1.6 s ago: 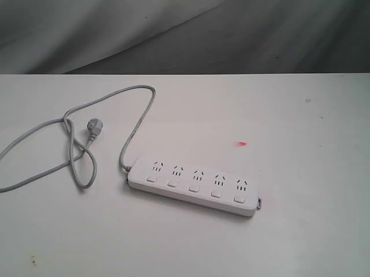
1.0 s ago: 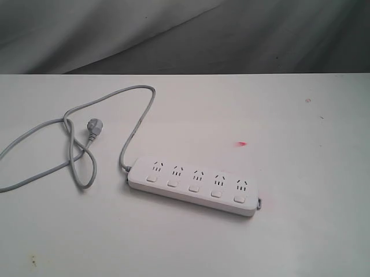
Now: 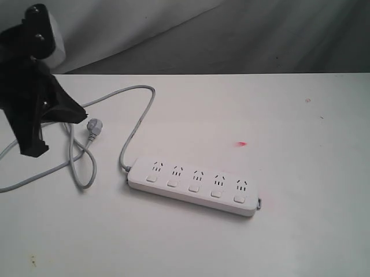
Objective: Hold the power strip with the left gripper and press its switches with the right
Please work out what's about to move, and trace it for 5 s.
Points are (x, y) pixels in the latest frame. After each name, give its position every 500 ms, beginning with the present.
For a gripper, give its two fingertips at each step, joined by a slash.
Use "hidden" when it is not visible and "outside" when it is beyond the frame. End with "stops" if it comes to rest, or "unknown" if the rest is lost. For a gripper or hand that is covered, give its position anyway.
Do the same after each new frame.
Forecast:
robot's left gripper: (80, 115)/(80, 115) (117, 139)/(117, 140) (130, 112)/(123, 155) (137, 125)/(125, 165) (147, 141)/(134, 177) (148, 147)/(137, 181) (149, 156)/(137, 189) (149, 159)/(139, 189) stops

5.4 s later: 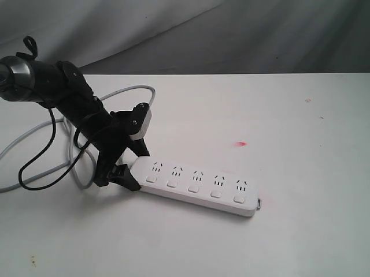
robot's right gripper: outside outside (354, 116)/(354, 116) (234, 159)/(234, 159) (167, 136)/(167, 136) (152, 148)/(152, 148) (148, 146)/(148, 146) (144, 166)/(153, 144) (148, 173)/(157, 152) (147, 176)/(154, 153) (146, 169)/(155, 147)

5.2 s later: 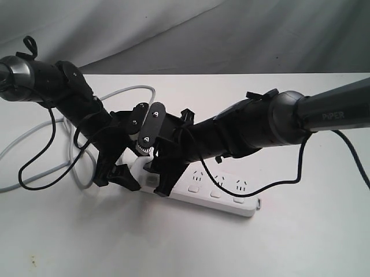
robot's right gripper: (145, 168)/(154, 146) (145, 172)/(152, 149) (147, 176)/(154, 154) (148, 178)/(154, 155) (146, 183)/(151, 161) (145, 168)/(149, 144) (166, 178)/(170, 153) (170, 181)/(175, 157) (170, 183)/(175, 160) (168, 187)/(174, 164) (167, 179)/(173, 155)

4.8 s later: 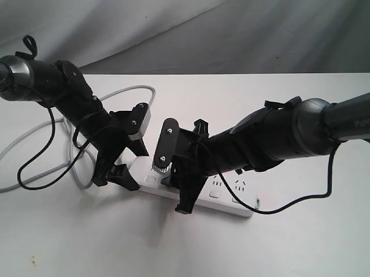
robot's right gripper: (166, 187)/(171, 164) (182, 174)/(188, 150) (190, 179)/(196, 155) (190, 187)/(196, 163) (187, 195)/(193, 171) (187, 193)/(193, 170) (200, 175)/(207, 151) (208, 189)/(215, 165) (210, 195)/(218, 172) (209, 198)/(217, 175) (211, 195)/(218, 172)

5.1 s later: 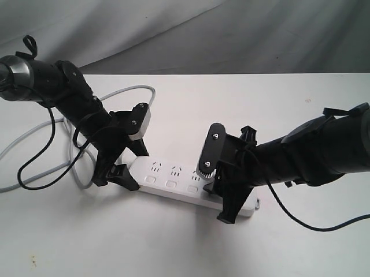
robot's right gripper: (212, 195)/(219, 172) (217, 200)/(224, 177) (225, 176)/(233, 151) (240, 188)/(248, 163) (237, 195)/(245, 171) (235, 192)/(243, 168) (234, 201)/(242, 177) (234, 209)/(242, 185) (246, 129)/(257, 111) (276, 128)/(276, 128) (279, 131)/(279, 131)

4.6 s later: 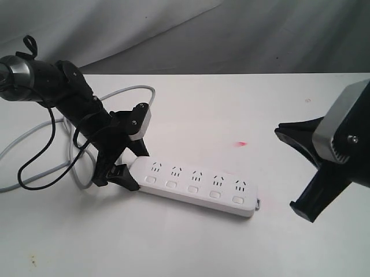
white power strip: (193, 186) (193, 186) (193, 186) (193, 186) (193, 186) (193, 186) (193, 186) (193, 186) (193, 197) (193, 211) (194, 209)
robot's left gripper: (146, 160)/(136, 189) (146, 160)/(136, 189) (146, 161)/(136, 189) (146, 161)/(136, 189) (146, 161)/(136, 189) (146, 161)/(136, 189) (146, 161)/(136, 189) (146, 161)/(136, 189) (146, 161)/(136, 189) (144, 179)/(130, 206) (150, 168)/(136, 203)
robot's right gripper: (278, 131)/(278, 131) (281, 131)/(281, 131) outside outside outside outside outside outside stops

